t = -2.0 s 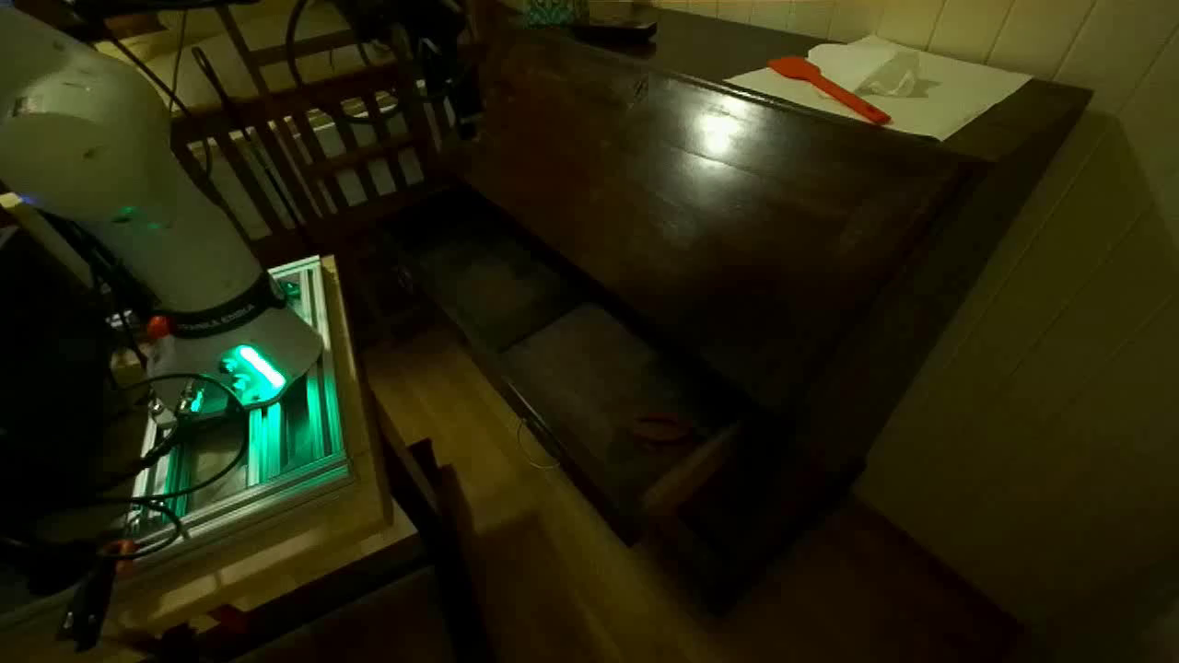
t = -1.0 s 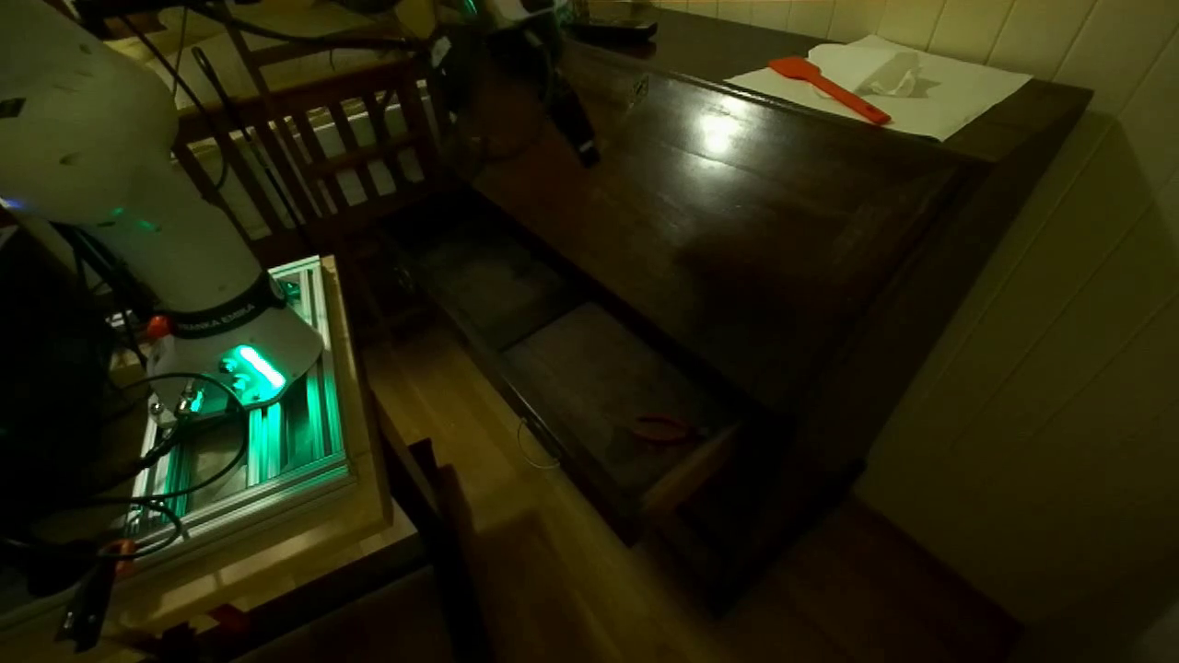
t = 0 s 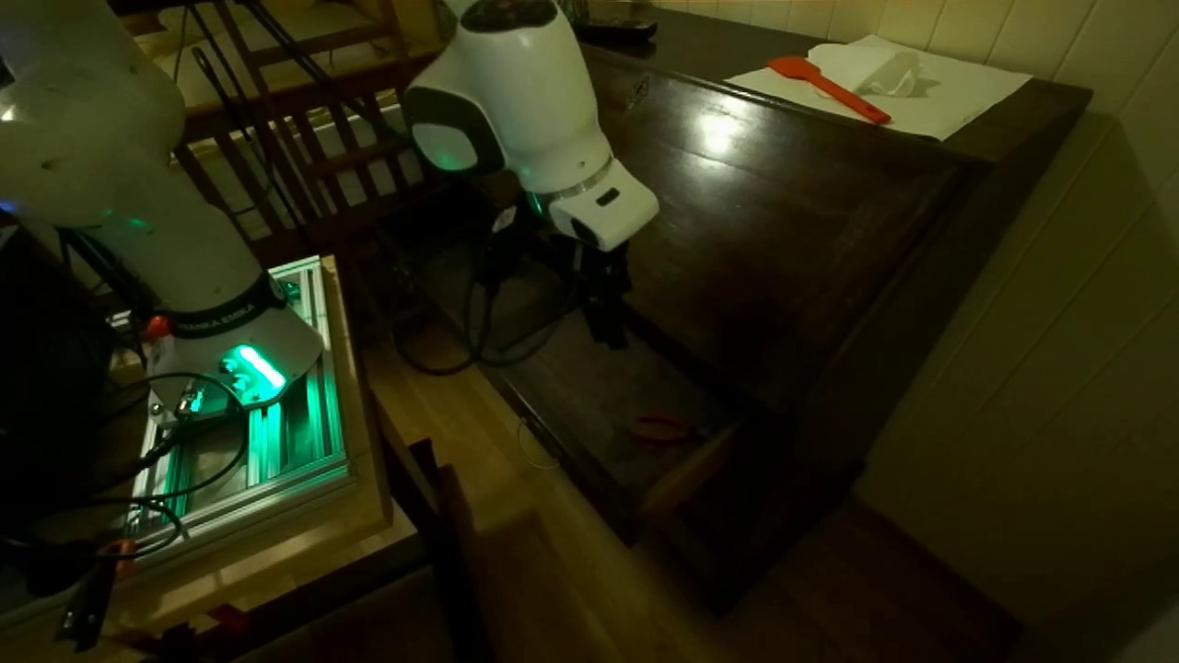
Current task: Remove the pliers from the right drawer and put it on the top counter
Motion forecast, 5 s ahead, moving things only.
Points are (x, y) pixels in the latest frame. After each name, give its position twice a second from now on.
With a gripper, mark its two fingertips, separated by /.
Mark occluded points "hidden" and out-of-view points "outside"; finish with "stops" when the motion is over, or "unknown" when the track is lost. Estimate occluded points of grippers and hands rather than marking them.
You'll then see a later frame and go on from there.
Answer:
red-handled pliers: (667, 431) (667, 431) (667, 431) (667, 431) (667, 431) (667, 431) (667, 431) (667, 431) (651, 426) (628, 419) (599, 380)
gripper: (620, 345)/(625, 294) (631, 375)/(637, 320) (633, 407)/(638, 352) (635, 454)/(635, 399) (642, 452)/(637, 401) (651, 444)/(644, 396) (654, 449)/(647, 414) (659, 456)/(651, 421) (662, 449)/(655, 423) (622, 455)/(616, 429) (566, 409)/(564, 380)

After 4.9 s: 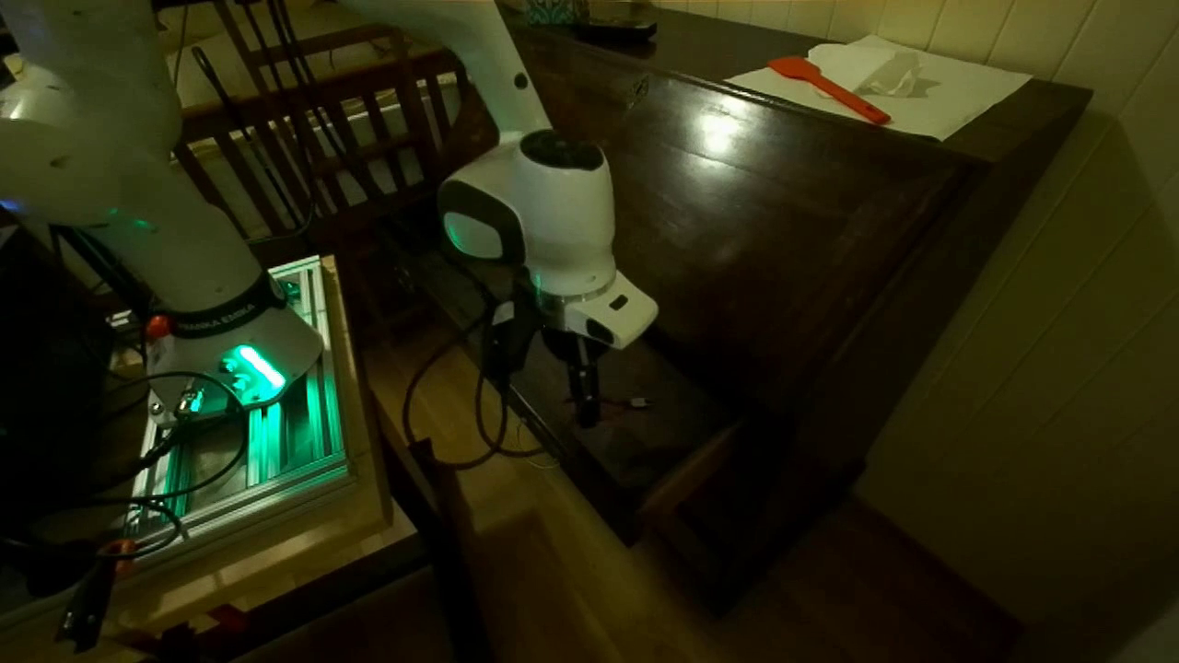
red-handled pliers: (604, 403) (585, 315) (598, 151) (604, 83) (612, 60) (659, 35) (714, 29) (718, 47) (719, 58) stops
gripper: (590, 425)/(585, 397) (567, 339)/(560, 310) (611, 164)/(589, 153) (607, 94)/(583, 91) (613, 82)/(586, 80) (675, 22)/(645, 26) (739, 32)/(706, 36) (737, 52)/(705, 53) (739, 56)/(707, 58) (743, 59)/(703, 61) outside

